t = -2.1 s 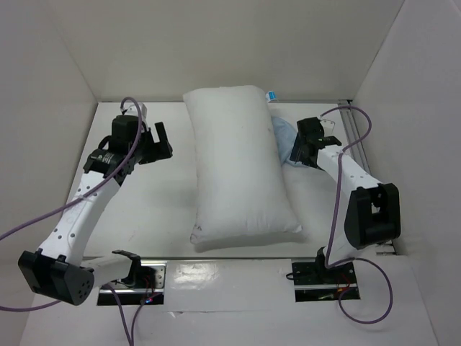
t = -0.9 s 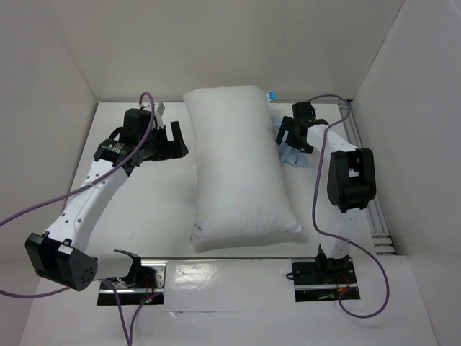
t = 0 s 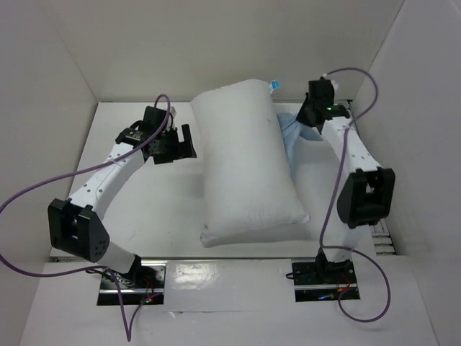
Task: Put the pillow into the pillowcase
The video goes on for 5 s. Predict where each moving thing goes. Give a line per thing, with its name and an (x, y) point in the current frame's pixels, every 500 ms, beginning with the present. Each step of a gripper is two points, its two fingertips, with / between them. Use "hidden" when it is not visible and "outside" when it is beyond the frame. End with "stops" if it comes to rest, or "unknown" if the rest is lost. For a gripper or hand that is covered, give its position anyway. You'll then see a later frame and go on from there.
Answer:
white pillow: (246, 163) (258, 163) (299, 157) (305, 156) stops
light blue pillowcase: (288, 139) (327, 113) (337, 93) (299, 135) (267, 162) (263, 168) (261, 174) (252, 164) (235, 131) (176, 158) (181, 167)
robot's left gripper: (174, 160)/(196, 156) (198, 164)/(218, 159) (253, 155)/(273, 152) (196, 149)/(216, 141) (150, 148)/(170, 136) (182, 178)/(202, 170) (184, 198)/(205, 193) (197, 193)/(197, 193) (156, 93)/(156, 93) (100, 77)/(100, 77) (129, 119)/(147, 106)
robot's right gripper: (303, 119)/(303, 119) (346, 42)/(346, 42) (359, 14)/(359, 14) (237, 86)/(237, 86) (177, 137)/(191, 134) (268, 112)/(294, 115) (299, 145)/(324, 151) (307, 153)/(307, 153) (264, 105)/(264, 105) (230, 135)/(230, 135) (214, 170)/(235, 162)

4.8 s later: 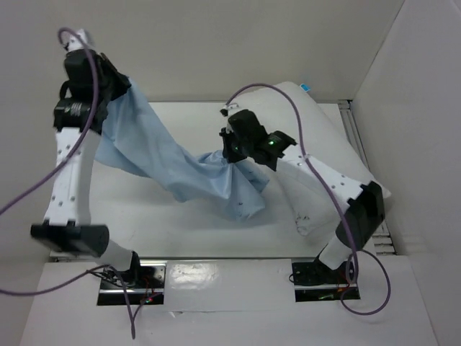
white pillow: (308, 156) (308, 156) (308, 156) (308, 156) (326, 167) (336, 172) stops
light blue pillowcase: (176, 161) (188, 174) (189, 175) (189, 175) (189, 175) (189, 175) (189, 175) (189, 175) (189, 175) (189, 173) (182, 164)
robot's left gripper: (124, 78)/(124, 78) (142, 139)/(161, 128) (157, 191)/(177, 183) (165, 177)/(185, 170) (169, 176)/(189, 170) (151, 176)/(172, 166) (127, 190)/(143, 174) (142, 182)/(142, 182) (135, 189)/(148, 175) (142, 179)/(142, 179) (122, 134)/(122, 134)
robot's right gripper: (224, 154)/(224, 154) (229, 164)/(250, 159) (261, 150)/(287, 151) (301, 130)/(325, 137) (329, 143)/(329, 143) (302, 133)/(326, 142) (226, 184)/(248, 179) (226, 210)/(233, 208) (233, 201)/(233, 201) (241, 193)/(241, 193) (260, 155)/(260, 155)

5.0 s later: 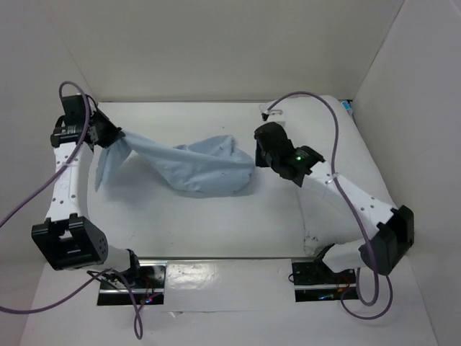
light blue pillowcase: (181, 164) (157, 159) (155, 156) (159, 152) (185, 123) (196, 134) (202, 163) (202, 163) (202, 163) (202, 142) (189, 126)
robot's left gripper: (122, 134)/(122, 134) (118, 114)/(118, 114) (117, 117)/(117, 117) (117, 117)/(117, 117) (130, 97)/(130, 97) (125, 130)/(144, 117) (160, 152)/(177, 147) (133, 169)/(150, 157) (132, 159)/(145, 146) (143, 131)/(143, 131) (120, 100)/(132, 94)
robot's right gripper: (260, 155)/(260, 155) (240, 149)/(243, 149) (176, 210)/(191, 199) (180, 199)/(180, 199) (247, 97)/(247, 97) (233, 180)/(233, 180) (249, 170)/(265, 170) (214, 213)/(232, 204) (220, 216)/(232, 209) (238, 192)/(238, 192) (238, 151)/(238, 151)

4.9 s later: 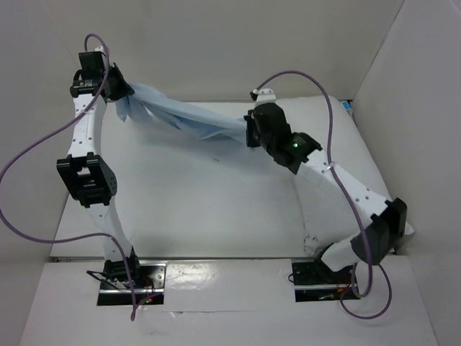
light blue pillowcase: (186, 116) (200, 164) (197, 159) (194, 152) (185, 141) (176, 145) (192, 134) (194, 130) (197, 164) (200, 175) (196, 173)
robot's left gripper: (131, 91)/(131, 91) (124, 129)/(142, 121) (110, 157)/(126, 145) (125, 144)/(127, 143) (120, 86)/(120, 86) (107, 112)/(107, 112) (129, 62)/(129, 62) (92, 64)/(92, 64) (86, 139)/(101, 124) (163, 162)/(178, 155) (159, 168)/(170, 160)
robot's right gripper: (248, 132)/(248, 132) (233, 209)/(233, 209) (234, 189)/(234, 189) (234, 190)/(234, 190) (265, 140)/(265, 140) (237, 208)/(237, 208) (291, 88)/(291, 88) (252, 164)/(252, 164) (220, 245)/(233, 232) (253, 201)/(270, 201) (258, 212)/(270, 214)

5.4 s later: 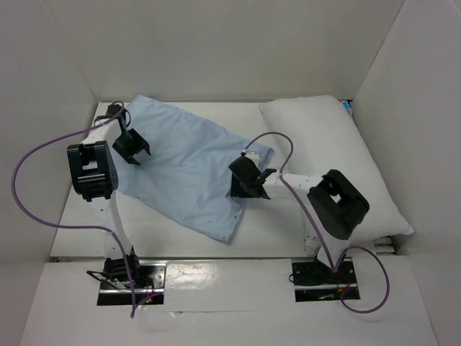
white pillow: (336, 172) (336, 172) (336, 172) (336, 172) (336, 172) (334, 172) (315, 174) (292, 183) (280, 188) (279, 188) (282, 182)
light blue pillowcase: (181, 167) (172, 166) (170, 164) (170, 164) (170, 163) (170, 161) (169, 160) (165, 158) (161, 156) stops
robot's left gripper: (139, 164)/(149, 155) (148, 138)/(162, 132) (220, 176)/(236, 179) (229, 193)/(238, 197) (232, 191)/(232, 191) (221, 167)/(221, 167) (218, 163)/(218, 163) (199, 154)/(199, 154) stops
robot's right gripper: (233, 193)/(245, 193) (225, 176)/(248, 173) (302, 142)/(326, 152) (313, 145)/(336, 156) (309, 147)/(331, 157) (289, 127)/(311, 133) (300, 125)/(300, 125) (265, 177)/(265, 177) (251, 185)/(272, 183) (281, 194)/(301, 203) (296, 179)/(296, 179)

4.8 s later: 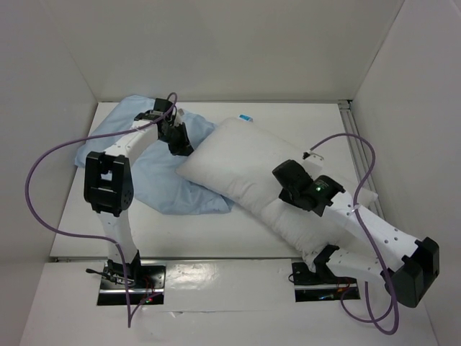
white pillow: (279, 188) (285, 175) (300, 190) (297, 191) (297, 191) (295, 196) (288, 205) (281, 206) (288, 190) (293, 186) (295, 185)
robot's left gripper: (195, 156)/(195, 156) (200, 156)/(200, 156) (199, 154)/(199, 154) (197, 152)/(197, 152) (196, 154)/(196, 154) (188, 150)/(188, 150) (186, 143)/(186, 143) (184, 154)/(184, 154) (183, 162)/(183, 162) (187, 163)/(187, 163) (193, 153)/(193, 153)
robot's right gripper: (288, 193)/(288, 193) (310, 174)/(310, 174) (324, 187)/(325, 187) (256, 155)/(281, 159) (238, 163)/(239, 163) (237, 183)/(237, 183) (229, 201)/(229, 201) (221, 201)/(221, 201) (238, 156)/(238, 156) (240, 148)/(240, 148) (240, 152)/(240, 152)

